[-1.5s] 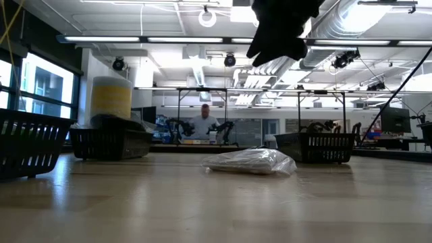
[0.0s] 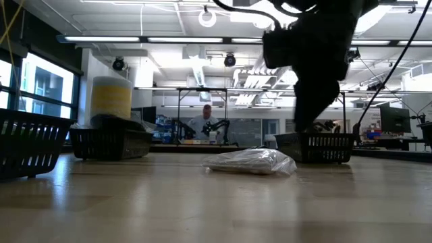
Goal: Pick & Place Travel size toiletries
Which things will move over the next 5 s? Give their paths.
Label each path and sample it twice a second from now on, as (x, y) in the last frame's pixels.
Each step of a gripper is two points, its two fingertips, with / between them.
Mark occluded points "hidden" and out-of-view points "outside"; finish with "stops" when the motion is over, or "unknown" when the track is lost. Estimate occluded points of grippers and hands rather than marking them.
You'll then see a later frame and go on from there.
clear plastic toiletry bag: (250, 162) (251, 161) (252, 161) (256, 157) (295, 119) (342, 71) (390, 24) hidden hidden hidden hidden
robot's right gripper: (291, 121)/(294, 130) (274, 144)/(274, 146) (278, 164)/(278, 163) (280, 158)/(280, 158) (272, 79)/(272, 79) outside outside outside outside outside outside

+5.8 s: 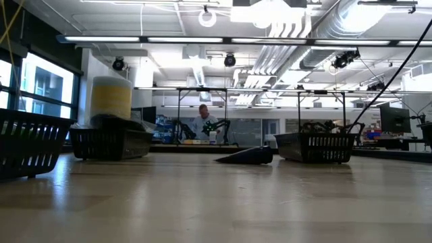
robot's right gripper: outside outside outside (414, 87)/(414, 87) outside outside outside (418, 58)/(418, 58) outside outside outside

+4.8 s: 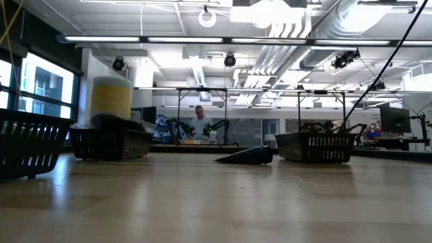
black plastic basket: (431, 132) (431, 132) (425, 145) stops
robot's right gripper: outside outside outside outside outside (340, 3)/(340, 3) (292, 39)/(292, 39) (265, 72)/(265, 72) (252, 89)/(253, 90) (242, 94)/(253, 104) (254, 127)/(264, 130)

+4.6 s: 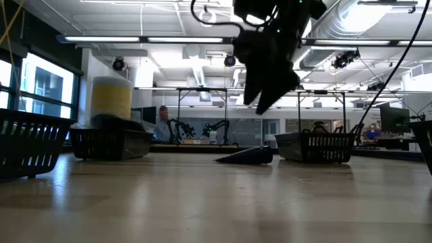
dark toiletry tube: (248, 156) (248, 156) (248, 156) (248, 156) (248, 156) (247, 156) (245, 157) (260, 125) (285, 114) (308, 130) (307, 139)
robot's right gripper: (246, 104)/(258, 112) (256, 133)/(266, 134) (253, 138)/(264, 139) (254, 151)/(265, 151) (258, 163)/(267, 162) (257, 164)/(265, 163) (258, 164)/(263, 163) (270, 130)/(274, 130) (299, 112)/(303, 111) (321, 131)/(325, 128) (320, 131)/(326, 127)

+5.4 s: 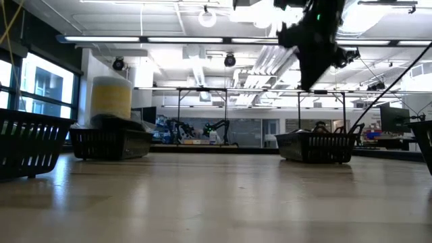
robot's left gripper: outside outside outside outside outside (170, 7)/(170, 7) outside (100, 0)/(100, 0) (87, 11)/(87, 11) (95, 26)/(95, 26) (99, 37)/(99, 37)
robot's right gripper: (306, 94)/(309, 95) (258, 20)/(258, 20) outside (247, 4)/(247, 4) (248, 1)/(248, 1) outside outside outside outside outside outside

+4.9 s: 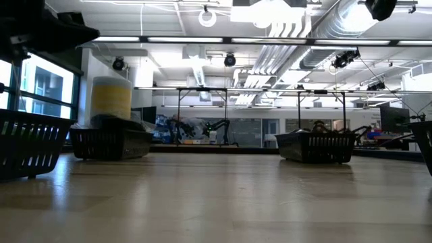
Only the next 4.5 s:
robot's left gripper: (98, 34)/(98, 34) (99, 47)/(99, 48) (101, 58)/(101, 58) (101, 60)/(101, 60) (101, 60)/(101, 60) (101, 62)/(100, 62) (101, 60)/(101, 60) stops
robot's right gripper: outside outside outside outside (350, 13)/(350, 13) (342, 43)/(342, 43) (342, 57)/(342, 57) stops

